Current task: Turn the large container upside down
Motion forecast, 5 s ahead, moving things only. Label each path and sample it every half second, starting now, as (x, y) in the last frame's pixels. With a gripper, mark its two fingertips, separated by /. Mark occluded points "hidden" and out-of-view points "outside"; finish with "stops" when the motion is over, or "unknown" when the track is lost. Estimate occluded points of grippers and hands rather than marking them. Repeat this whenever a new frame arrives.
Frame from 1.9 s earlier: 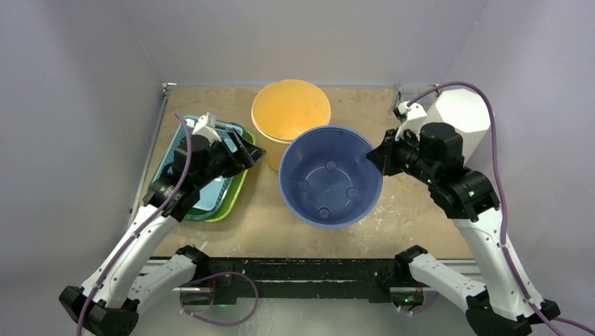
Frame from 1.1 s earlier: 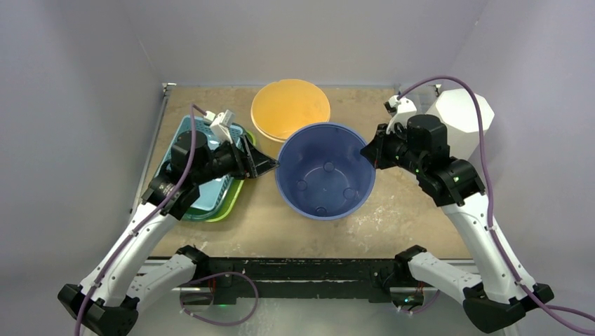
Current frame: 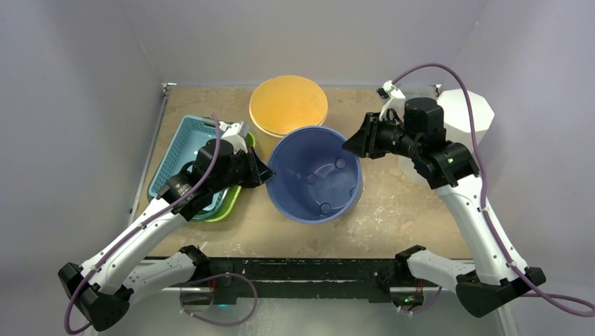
large blue bucket: (315, 174) (314, 177) (320, 178) (329, 179) (345, 180) (336, 192) (333, 201) (334, 203) (330, 205) (341, 199) (335, 208)
robot's left gripper: (273, 173)/(275, 172) (272, 173)/(273, 173) (271, 174)/(272, 174) (270, 172)/(282, 171) (252, 170)/(269, 167) (227, 176)/(248, 169) (206, 183)/(232, 172) (200, 183)/(224, 172) (200, 182)/(222, 170) (212, 178)/(232, 167) (208, 179)/(229, 168)
robot's right gripper: (343, 145)/(349, 144) (345, 150)/(351, 149) (345, 150)/(347, 150) (357, 141)/(359, 141) (357, 144)/(359, 144) (317, 165)/(319, 164) (298, 182)/(300, 181) (291, 191)/(293, 190) (285, 201)/(287, 200) (306, 178)/(308, 177) (288, 189)/(290, 189)

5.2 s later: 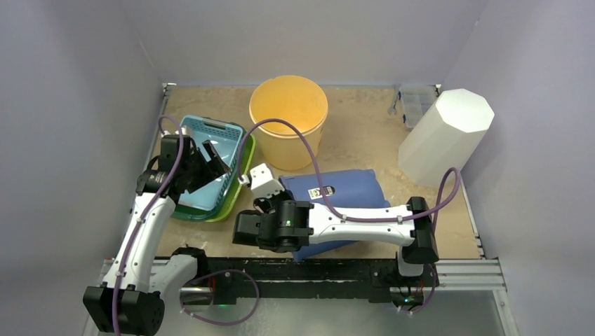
large blue bucket: (333, 211) (329, 210) (333, 206) (333, 206) (331, 204) (329, 203) (324, 205) (316, 205) (308, 203) (307, 201) (315, 201)
robot's right gripper: (286, 193)/(288, 192) (285, 197)/(287, 196) (284, 190)/(294, 186) (279, 196)/(297, 186) (298, 203)/(311, 194) (297, 201)/(300, 199) (287, 199)/(288, 199) (276, 226)/(276, 225) (260, 241)/(261, 240) (271, 248)/(271, 248) (280, 230)/(280, 230)

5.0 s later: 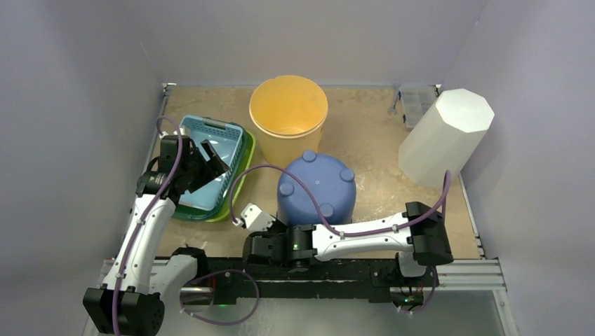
large blue bucket: (315, 200) (318, 204) (318, 204) (328, 203) (354, 199) (355, 200) (362, 199) (384, 195) (393, 196) (406, 197) (423, 200)
robot's left gripper: (209, 179)/(228, 167) (211, 179)/(232, 168) (211, 178)/(234, 166) (211, 178)/(234, 166) (212, 178)/(236, 166) (211, 178)/(235, 166) (195, 184)/(220, 168) (196, 184)/(221, 168) (198, 183)/(222, 167) stops
robot's right gripper: (280, 230)/(280, 230) (252, 221)/(269, 202) (263, 201)/(293, 179) (283, 195)/(310, 177) (326, 181)/(358, 170) (289, 168)/(322, 158) (275, 191)/(306, 187) (316, 184)/(346, 189) (298, 181)/(328, 182) (342, 185)/(370, 191) (338, 184)/(365, 192)

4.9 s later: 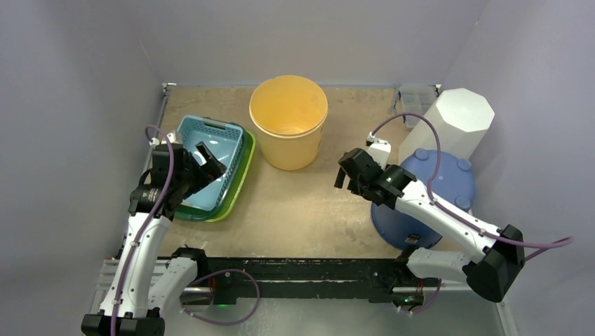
large blue bucket: (422, 200) (428, 201) (449, 206) (455, 208) stops
robot's left gripper: (201, 182)/(225, 167) (206, 182)/(230, 167) (207, 181)/(230, 167) (208, 181)/(232, 167) (216, 179)/(238, 167) stops
robot's right gripper: (343, 180)/(371, 188) (350, 194)/(378, 202) (377, 182)/(404, 195) (379, 173)/(406, 186) (342, 145)/(365, 153) (328, 126)/(350, 133) (359, 168)/(385, 179) (387, 178)/(414, 192) (378, 168)/(405, 180) (329, 122)/(349, 131) (314, 120)/(329, 130)

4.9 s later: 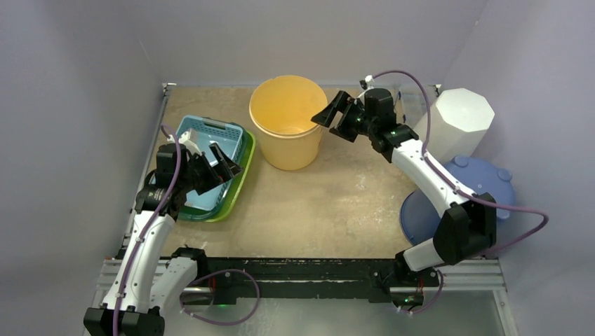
yellow bucket: (288, 122) (285, 123) (288, 131) (294, 142) (305, 148) (307, 154) (304, 157) (301, 160) (302, 166) stops
robot's left gripper: (221, 179)/(242, 168) (221, 179)/(242, 167) (221, 176)/(241, 164) (226, 163)/(245, 153) (253, 164)/(270, 157) (256, 162)/(271, 156) (265, 162)/(268, 161) (261, 168)/(263, 167) (259, 172)/(262, 171) stops
robot's right gripper: (314, 118)/(330, 129) (311, 122)/(321, 128) (318, 122)/(320, 124) (333, 128)/(336, 129) (346, 136)/(348, 136) (345, 139)/(348, 140) (340, 140)/(343, 140) (329, 140)/(340, 139) (324, 123)/(344, 127) (322, 129)/(337, 130) (324, 139)/(335, 139)

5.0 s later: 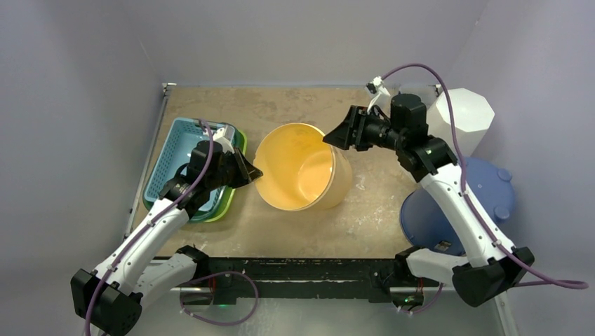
robot's right gripper: (325, 138)/(336, 137) (310, 142)/(317, 140) (310, 143)/(321, 141) (317, 149)/(323, 147) (316, 152)/(323, 150) (314, 151)/(319, 150) (315, 148)/(319, 147) (318, 145)/(323, 144) (315, 149)/(321, 147) (319, 152)/(321, 152) (319, 145)/(320, 145)

